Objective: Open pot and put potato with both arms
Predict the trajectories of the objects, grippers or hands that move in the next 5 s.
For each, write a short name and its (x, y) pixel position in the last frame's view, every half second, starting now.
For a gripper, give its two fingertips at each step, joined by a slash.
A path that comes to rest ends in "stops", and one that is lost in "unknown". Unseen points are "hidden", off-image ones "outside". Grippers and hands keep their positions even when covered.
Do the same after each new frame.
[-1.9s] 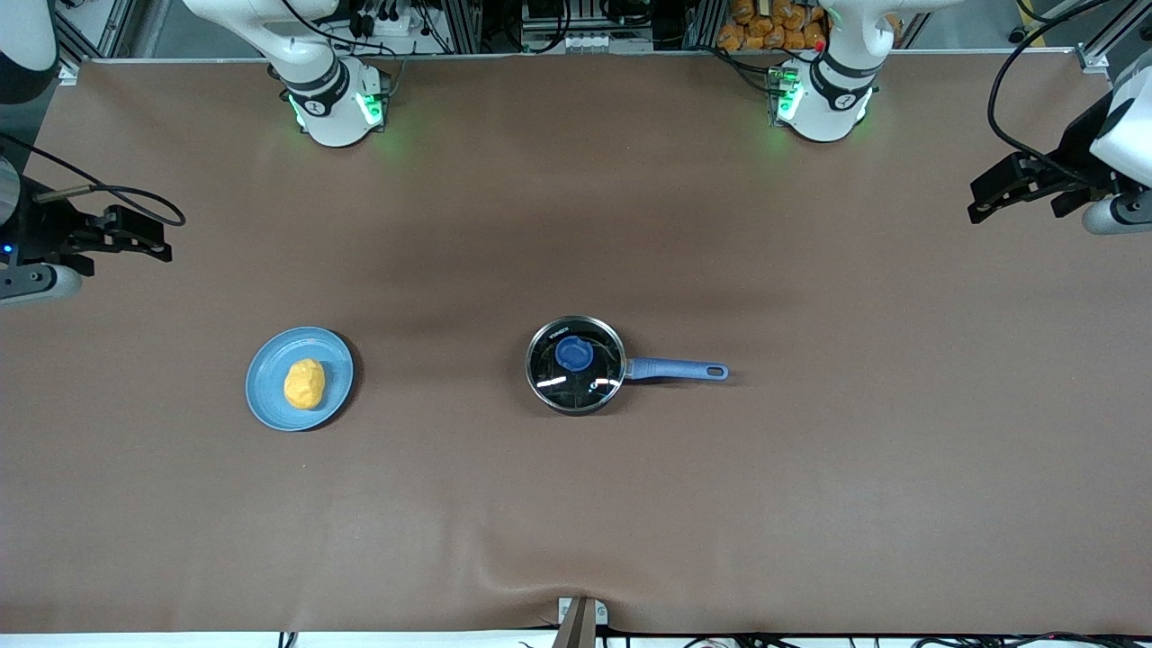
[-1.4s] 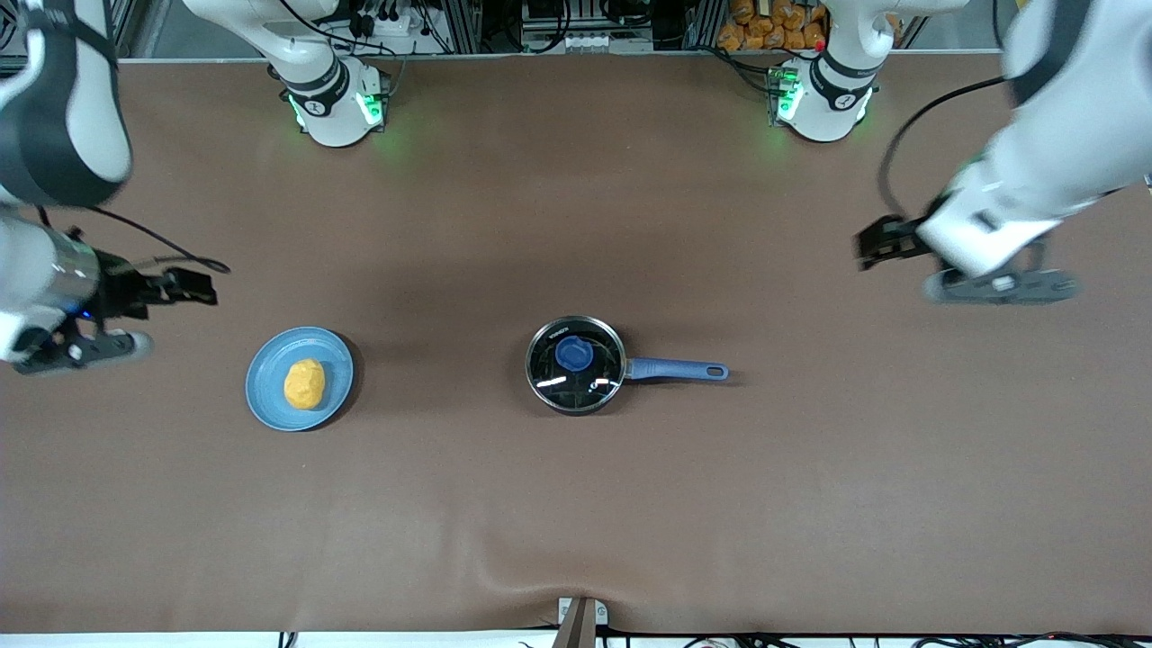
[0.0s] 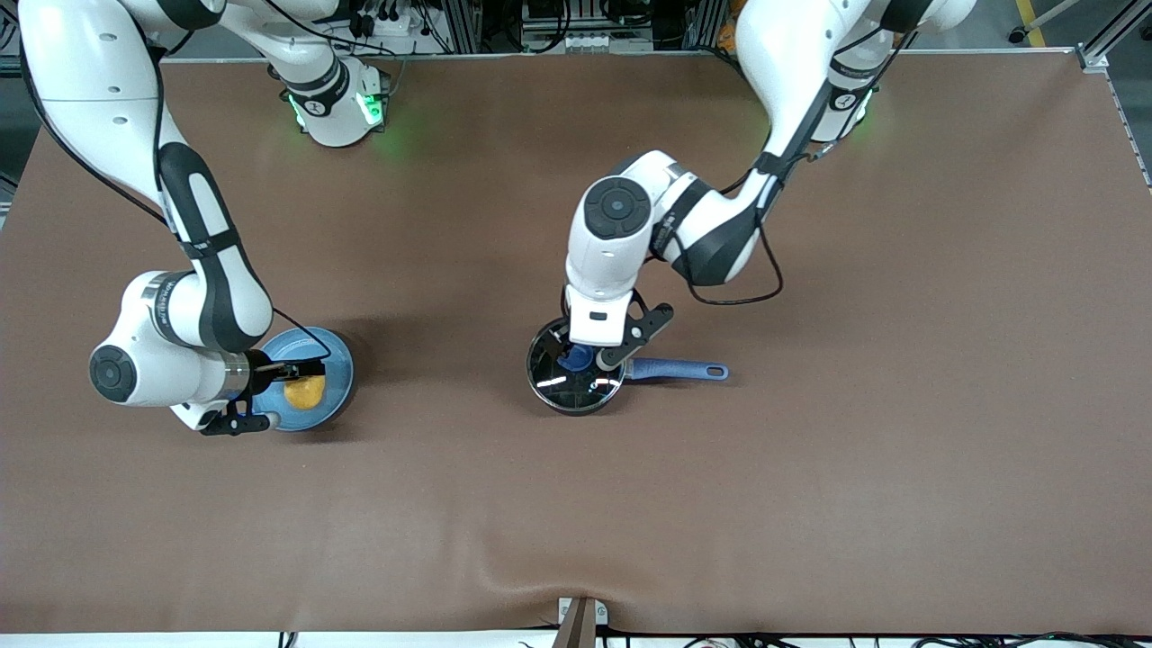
yellow potato: (304, 383) (305, 384) (306, 385) (306, 387) (326, 384) (367, 371) (418, 358) (475, 351) (534, 355) (575, 359) (580, 364)
glass lid with blue knob: (576, 364) (576, 364) (576, 364) (576, 364) (576, 364) (576, 360) (599, 361) (661, 365) (772, 371) (852, 379) (862, 375)
robot's left gripper: (564, 352)/(605, 320) (560, 362)/(592, 325) (565, 369)/(591, 329) (564, 371)/(590, 330) (566, 372)/(591, 331) (567, 369)/(583, 343) (560, 371)/(578, 346) (664, 375)/(690, 351) (773, 384)/(803, 366) (842, 391)/(870, 377) (850, 384)/(878, 374)
robot's right gripper: (277, 375)/(320, 370) (281, 376)/(323, 372) (293, 376)/(318, 373) (293, 377)/(319, 373) (309, 374)/(336, 367) (357, 358)/(386, 353) (396, 345)/(426, 341) (476, 327)/(507, 324) (534, 337)/(566, 333) (562, 350)/(591, 345) (567, 356)/(595, 351)

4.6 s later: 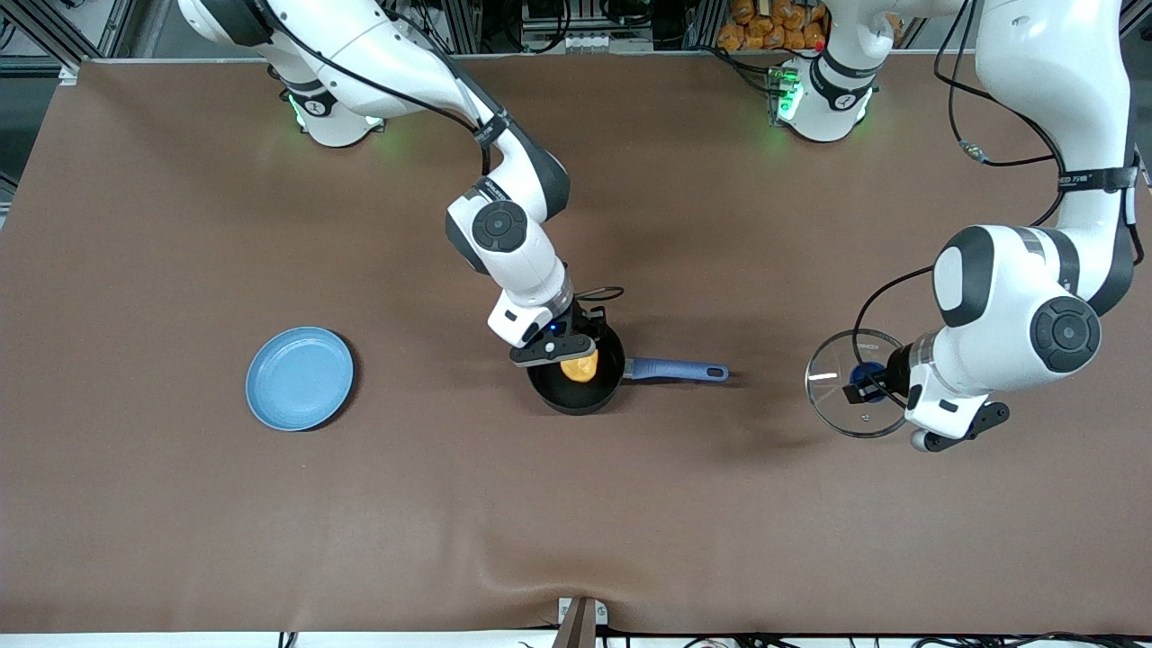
yellow potato: (578, 360) (581, 365) (581, 367) (589, 367) (591, 370) (584, 377) (578, 382) stops
glass lid with blue knob: (860, 382) (862, 374) (856, 368) (835, 366) (824, 368) stops
robot's left gripper: (848, 392)/(877, 379) (851, 380)/(878, 371) (848, 372)/(875, 365) (818, 365)/(843, 358) (824, 379)/(866, 368) (869, 361)/(918, 351) (949, 289)/(1015, 281) (953, 241)/(1023, 235) (962, 209)/(1032, 204) (943, 211)/(1014, 207) (944, 216)/(1015, 212)
robot's right gripper: (564, 351)/(593, 346) (567, 357)/(595, 352) (569, 360)/(596, 355) (581, 357)/(608, 355) (578, 362)/(606, 358) (569, 372)/(596, 367) (562, 375)/(595, 369) (552, 384)/(599, 375) (540, 366)/(591, 357) (410, 333)/(471, 331) (272, 323)/(338, 318)

